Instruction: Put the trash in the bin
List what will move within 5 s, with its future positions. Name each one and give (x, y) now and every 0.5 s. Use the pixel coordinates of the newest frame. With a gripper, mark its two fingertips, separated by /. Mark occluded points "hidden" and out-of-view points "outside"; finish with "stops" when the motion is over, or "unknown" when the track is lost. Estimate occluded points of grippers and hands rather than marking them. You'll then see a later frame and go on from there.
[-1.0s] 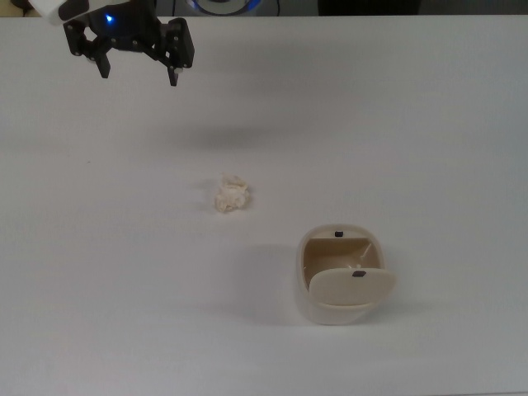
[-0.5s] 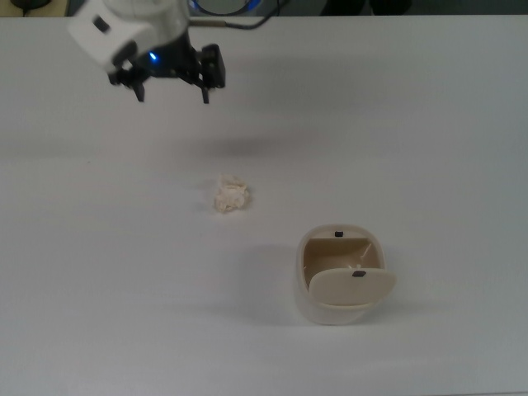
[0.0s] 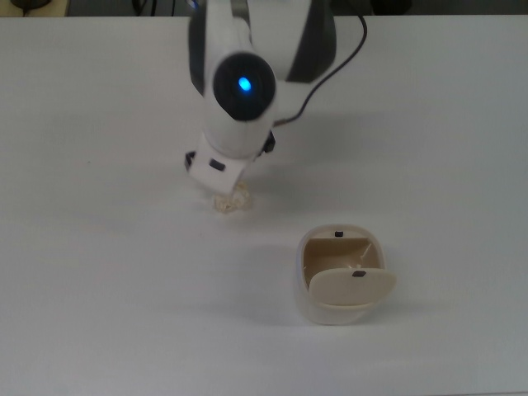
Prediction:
crumpled white tissue: (232, 194) (232, 194) (224, 197) (219, 172) (306, 230) (341, 265) (338, 267) stops
black two-finger robot gripper: (209, 181)/(259, 172) (216, 194)/(252, 186) (228, 187)/(233, 185) (223, 154)/(229, 152) (309, 210)/(316, 207) (329, 241)/(352, 234) (259, 200)/(316, 192) (168, 107)/(234, 109) (130, 71)/(199, 77) stops

